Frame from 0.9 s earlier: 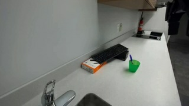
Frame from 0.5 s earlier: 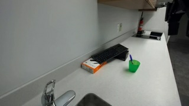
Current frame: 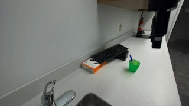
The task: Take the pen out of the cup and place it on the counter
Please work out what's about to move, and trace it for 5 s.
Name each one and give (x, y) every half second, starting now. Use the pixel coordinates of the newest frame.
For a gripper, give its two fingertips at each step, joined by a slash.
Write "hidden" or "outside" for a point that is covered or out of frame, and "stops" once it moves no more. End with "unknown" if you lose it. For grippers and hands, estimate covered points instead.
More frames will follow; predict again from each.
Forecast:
pen with blue cap: (133, 62) (133, 62) (133, 62) (133, 62) (133, 62) (133, 62) (133, 62) (132, 69) (130, 77) (129, 84) (127, 83)
black robot gripper: (156, 48)/(154, 43) (138, 56)/(144, 51) (130, 57)/(139, 53) (126, 54)/(136, 52) (127, 58)/(138, 55) (131, 60)/(137, 57) (132, 57)/(134, 56) (129, 63)/(131, 62) (126, 70)/(128, 69) (123, 77)/(125, 75) (119, 74)/(124, 70)

